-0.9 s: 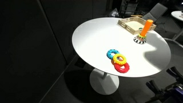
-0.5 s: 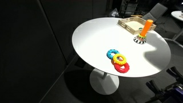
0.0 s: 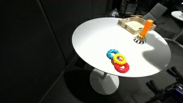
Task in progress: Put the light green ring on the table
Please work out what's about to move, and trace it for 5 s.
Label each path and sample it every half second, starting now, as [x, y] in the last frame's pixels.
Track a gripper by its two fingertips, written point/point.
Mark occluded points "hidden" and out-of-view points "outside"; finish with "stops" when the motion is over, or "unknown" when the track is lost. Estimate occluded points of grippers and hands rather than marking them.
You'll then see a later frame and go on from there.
gripper: outside [173, 3]/[163, 6] [160, 15]/[151, 18] [160, 18]/[151, 21] [160, 22]/[151, 25] [156, 26]/[147, 29] [154, 31]/[145, 33] [151, 34]/[143, 36] [147, 33]/[139, 36] [146, 35]/[138, 36] [145, 36]/[138, 38]

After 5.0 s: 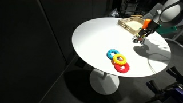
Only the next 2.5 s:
light green ring: [141, 35] [141, 32] [142, 29] [140, 29] [133, 33] [127, 38]
gripper: [145, 36]/[138, 38] [143, 37]/[139, 37] [144, 34]/[140, 35] [147, 27]/[143, 28] [149, 19]/[144, 20] [147, 20]/[141, 20]

